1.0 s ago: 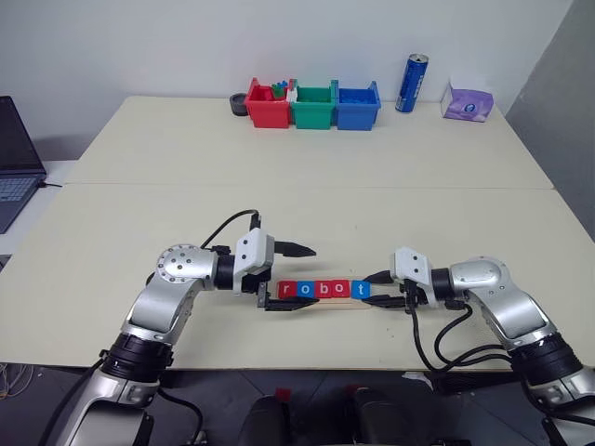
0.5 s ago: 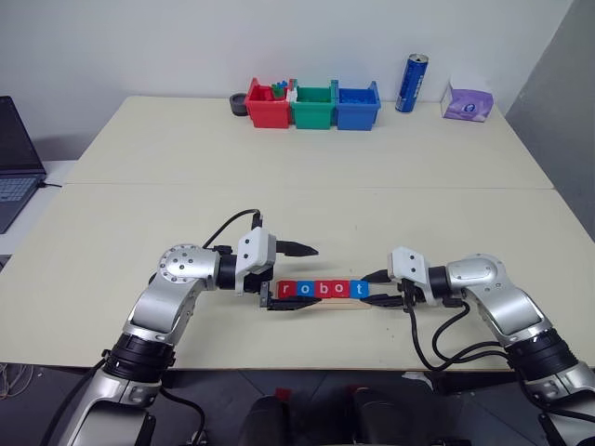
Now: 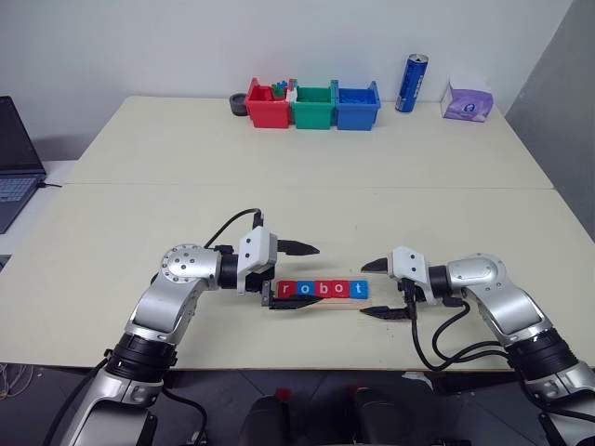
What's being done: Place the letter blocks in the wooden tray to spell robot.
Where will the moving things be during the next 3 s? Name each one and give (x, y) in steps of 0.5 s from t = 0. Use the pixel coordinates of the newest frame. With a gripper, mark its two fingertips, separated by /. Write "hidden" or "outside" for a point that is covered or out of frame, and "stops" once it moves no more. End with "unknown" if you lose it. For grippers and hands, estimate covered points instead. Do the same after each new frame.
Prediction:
right gripper: (361, 269)/(359, 310) (371, 271)/(369, 292) (370, 287)/(370, 289) (369, 288)/(369, 290) (367, 287)/(367, 289) (366, 286)/(366, 288) (364, 282)/(363, 292)

